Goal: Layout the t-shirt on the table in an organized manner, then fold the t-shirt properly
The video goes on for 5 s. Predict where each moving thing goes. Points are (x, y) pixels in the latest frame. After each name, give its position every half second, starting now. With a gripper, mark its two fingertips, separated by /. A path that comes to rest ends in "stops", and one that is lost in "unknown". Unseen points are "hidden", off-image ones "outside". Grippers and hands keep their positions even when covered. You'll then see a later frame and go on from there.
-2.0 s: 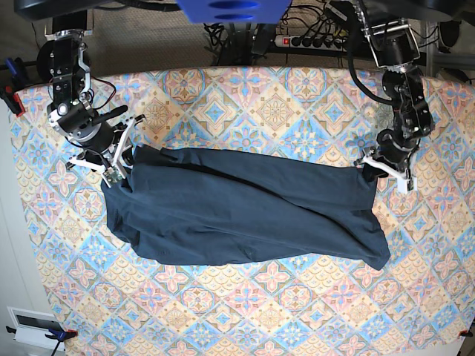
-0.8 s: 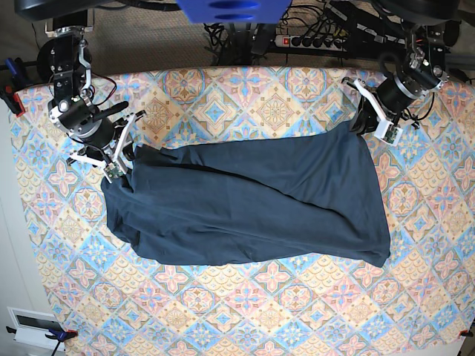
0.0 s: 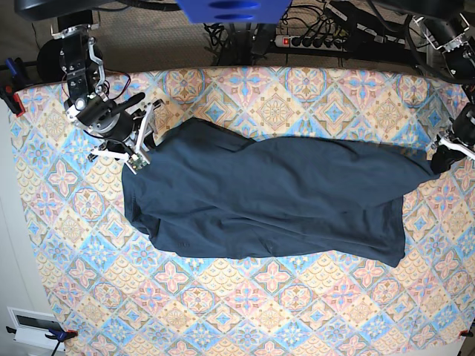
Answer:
dark blue t-shirt: (263, 194) (263, 194) (264, 195) (266, 195) (270, 198) (281, 207) stops
robot's left gripper: (437, 174)/(436, 175) (436, 172)/(435, 172) (436, 171)/(435, 171) (436, 170)/(435, 170) (437, 169)/(435, 170) (436, 169)/(435, 169) (437, 171)/(435, 171) (426, 180)/(425, 181) stops
robot's right gripper: (150, 143)/(143, 149) (160, 138)/(150, 146) (156, 155)/(144, 162) (182, 165)/(164, 180) (163, 182)/(162, 183) (135, 223)/(134, 223) (188, 220)/(181, 227) (151, 193)/(140, 202) (172, 160)/(161, 167) (175, 174)/(164, 180) (170, 180)/(159, 184)

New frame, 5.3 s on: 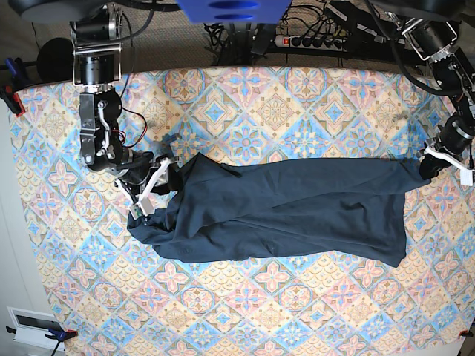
dark blue t-shirt: (281, 211) (281, 211) (281, 211) (281, 211) (281, 211) (281, 211) (281, 211) (276, 214) (267, 219) (267, 209) (269, 188)
robot's left gripper: (424, 180)/(423, 180) (424, 180)/(423, 180) (424, 180)/(423, 180) (424, 180)/(423, 180) (424, 180)/(423, 180) (424, 180)/(423, 180) (425, 180)/(423, 180) (425, 180)/(423, 180) (429, 186)/(427, 187) (408, 178)/(407, 177) (384, 106)/(382, 105)
robot's right gripper: (180, 182)/(169, 185) (169, 191)/(159, 193) (169, 187)/(159, 188) (173, 196)/(160, 198) (177, 202)/(163, 203) (174, 198)/(163, 198) (199, 192)/(189, 193) (151, 224)/(151, 224) (126, 229)/(125, 229) (125, 218)/(125, 218) (113, 199)/(113, 199)

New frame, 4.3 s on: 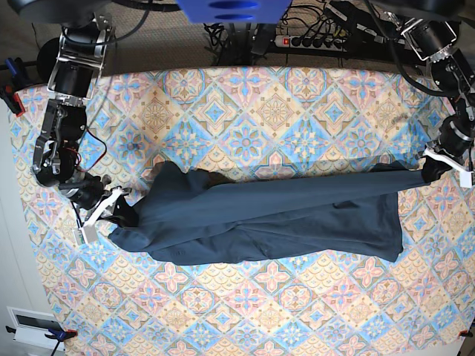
dark blue t-shirt: (266, 217) (268, 196) (271, 175) (272, 174) (258, 174) (253, 176) (249, 180) (250, 195) (252, 209) (252, 215) (252, 215)
robot's left gripper: (428, 183)/(426, 183) (399, 139)/(398, 139) (368, 78)/(367, 77) (424, 129)/(414, 129) (406, 158)/(396, 159) (375, 185)/(365, 188) (359, 227)/(359, 228) (388, 280)/(382, 284) (410, 220)/(395, 226) (407, 150)/(394, 156) (390, 167)/(379, 175)
robot's right gripper: (132, 220)/(132, 220) (113, 206)/(112, 206) (113, 191)/(112, 191) (114, 191)/(114, 191) (96, 177)/(95, 177) (95, 202)/(94, 203) (108, 204)/(107, 204) (124, 187)/(124, 187) (128, 187)/(127, 187) (127, 189)/(127, 189) (130, 186)/(129, 186)

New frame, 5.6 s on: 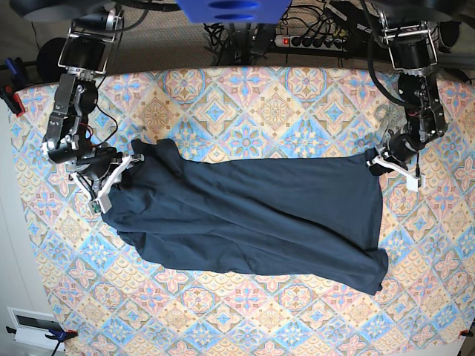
dark blue t-shirt: (252, 214) (253, 212) (254, 209) (255, 208) (255, 208) (255, 208) (252, 218) (246, 245) (240, 271) (233, 303) (229, 329)
robot's left gripper: (372, 169)/(371, 170) (381, 167)/(380, 167) (385, 167)/(384, 167) (385, 167)/(384, 167) (385, 167)/(384, 167) (385, 166)/(384, 167) (388, 166)/(388, 167) (409, 206)/(409, 206) (411, 301)/(410, 301) outside outside
robot's right gripper: (129, 182)/(128, 182) (131, 159)/(118, 163) (128, 145)/(115, 149) (143, 139)/(128, 144) (145, 147)/(127, 153) (165, 149)/(147, 157) (139, 160)/(139, 160) (122, 184)/(122, 184) (88, 258)/(88, 258) outside outside

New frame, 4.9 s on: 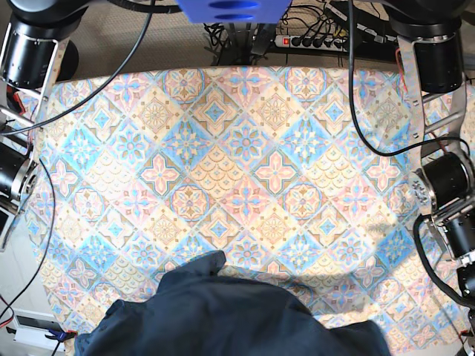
dark blue t-shirt: (226, 330) (237, 323) (245, 323) (240, 323) (249, 283) (256, 231) (272, 199) (284, 185) (286, 182) stops
robot's left gripper: outside outside outside outside (426, 292)/(426, 292) (422, 194)/(422, 194) (418, 147)/(417, 147) (416, 120)/(415, 120) (437, 134)/(436, 134) stops
robot's right gripper: outside outside outside outside (88, 304)/(87, 304) (91, 202)/(91, 203) (84, 125)/(83, 125) (90, 98)/(90, 98) (145, 127)/(138, 132) (170, 121)/(163, 126) (187, 117)/(175, 122)

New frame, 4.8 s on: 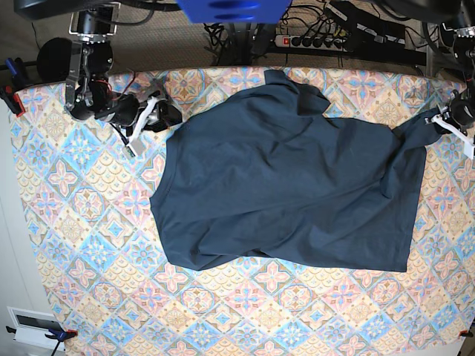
dark blue t-shirt: (286, 182) (286, 182) (284, 180) (272, 175) (258, 173) (250, 175) stops
robot's left gripper: (438, 133)/(437, 133) (438, 133)/(437, 133) (438, 138)/(437, 139) (421, 130)/(420, 130) (392, 130)/(391, 130) (391, 127)/(390, 128) (400, 111)/(393, 112) (430, 161)/(422, 166) (403, 220)/(392, 229) (391, 210)/(380, 218) (388, 212)/(377, 220)
robot's right gripper: (178, 117)/(165, 122) (198, 117)/(187, 120) (194, 118)/(194, 118) (141, 125)/(140, 125) (106, 153)/(106, 153) (87, 184)/(87, 184) (95, 146)/(87, 149) (131, 144)/(123, 147) (136, 142)/(128, 146) stops

